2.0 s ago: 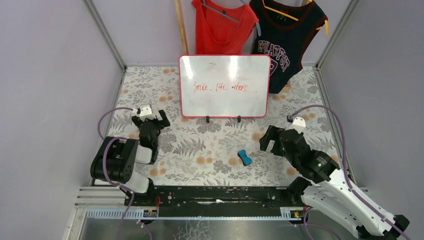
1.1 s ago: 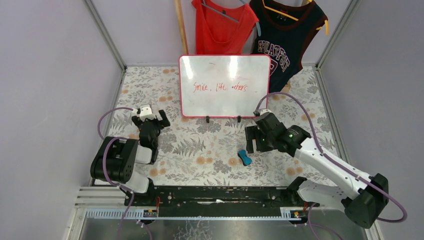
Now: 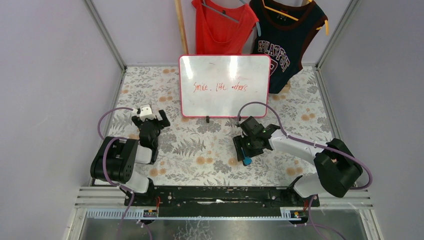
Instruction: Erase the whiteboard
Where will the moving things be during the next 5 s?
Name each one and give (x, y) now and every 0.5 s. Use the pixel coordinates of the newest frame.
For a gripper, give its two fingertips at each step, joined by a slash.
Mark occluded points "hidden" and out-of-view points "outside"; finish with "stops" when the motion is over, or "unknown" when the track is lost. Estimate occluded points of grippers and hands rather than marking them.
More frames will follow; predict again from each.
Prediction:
robot's left gripper: (149, 116)/(166, 113) (149, 116)/(166, 113) (149, 116)/(166, 113) (149, 116)/(166, 113) (149, 116)/(166, 113) (149, 116)/(166, 113) (149, 116)/(166, 113) (149, 116)/(166, 113) (149, 116)/(166, 113) (156, 96)/(172, 97) (166, 87)/(177, 89)
robot's right gripper: (238, 160)/(250, 157) (241, 160)/(250, 158) (241, 159)/(249, 158) (242, 158)/(250, 156) (244, 157)/(253, 155) (246, 155)/(253, 154) (247, 155)/(250, 154) (246, 151)/(249, 150) (250, 136)/(253, 136) (253, 133)/(256, 133) (255, 133)/(259, 133)

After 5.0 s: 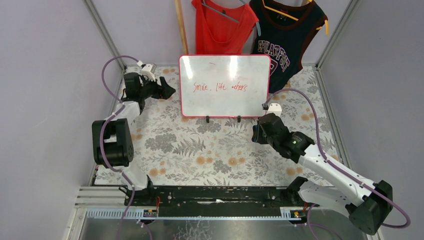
robot's left gripper: (167, 87)/(177, 90) (174, 89)/(180, 92) (174, 88)/(178, 90) (173, 77)/(174, 79) (174, 70)/(174, 72) (183, 72)/(183, 73) (185, 72)/(184, 73) (188, 70)/(187, 71) stops
robot's right gripper: (255, 133)/(259, 134) (256, 133)/(259, 133) (255, 132)/(259, 132) (255, 132)/(258, 132) (254, 132)/(257, 132) (253, 131)/(257, 131) (250, 126)/(254, 126) (247, 120)/(251, 120) (246, 117)/(249, 117) (244, 106)/(248, 106) (254, 89)/(257, 89)

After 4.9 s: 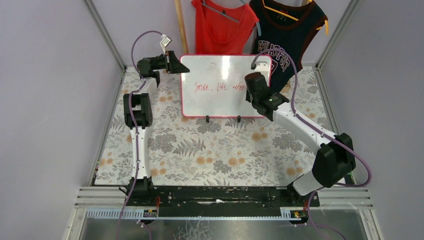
blue eraser: hidden hidden hidden hidden hidden hidden hidden hidden hidden (248, 94) (239, 96)
robot's right gripper: (251, 92)/(254, 92) (251, 91)/(254, 91) (245, 87)/(248, 87) (228, 83)/(231, 83) (224, 85)/(227, 85) (251, 89)/(254, 89) (237, 88)/(240, 88) (231, 91)/(234, 90) (258, 90)/(261, 91) (248, 92)/(251, 92) (233, 95)/(236, 94)

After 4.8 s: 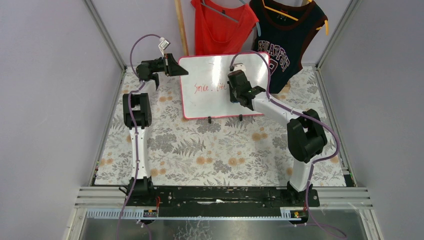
blue eraser: (234, 96) (248, 95) (258, 94) hidden hidden (241, 93) (228, 93) (218, 93) (233, 87) hidden (199, 90)
robot's right gripper: (233, 95)/(236, 94) (240, 95)/(243, 95) (255, 90)/(258, 90) (221, 82)/(224, 82) (212, 87)/(215, 86) (236, 91)/(239, 91) (233, 92)/(236, 91) (213, 93)/(216, 92) (240, 79)/(243, 79) (231, 84)/(234, 84) (201, 87)/(204, 87)

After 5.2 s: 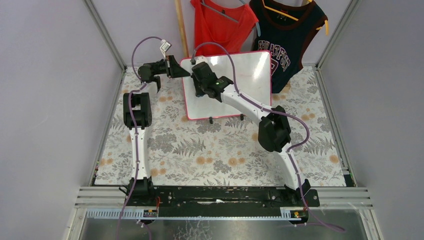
blue eraser: (199, 90) hidden hidden hidden hidden hidden hidden (261, 96) (264, 116) (266, 139) (265, 149)
robot's right gripper: (196, 89)/(199, 89) (196, 91)/(198, 90) (225, 91)/(228, 91) (219, 92)/(222, 91) (195, 100)/(198, 99) (195, 101)/(198, 101) (241, 86)/(244, 86) (261, 92)/(264, 91) (269, 125)/(272, 125) (267, 145)/(269, 145) (262, 150)/(265, 150)

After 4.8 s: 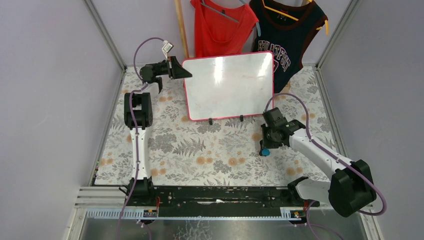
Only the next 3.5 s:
robot's left gripper: (192, 75)/(192, 75) (192, 75)/(192, 75) (194, 78)/(193, 79) (194, 79)/(193, 80) (190, 78)/(189, 79) (184, 81)/(183, 81) (173, 84)/(172, 83) (170, 90)/(168, 88)
robot's right gripper: (263, 147)/(266, 147) (262, 152)/(264, 152) (261, 152)/(264, 152) (261, 152)/(264, 152) (261, 152)/(264, 152) (261, 151)/(264, 152) (256, 148)/(268, 149) (252, 145)/(269, 146)

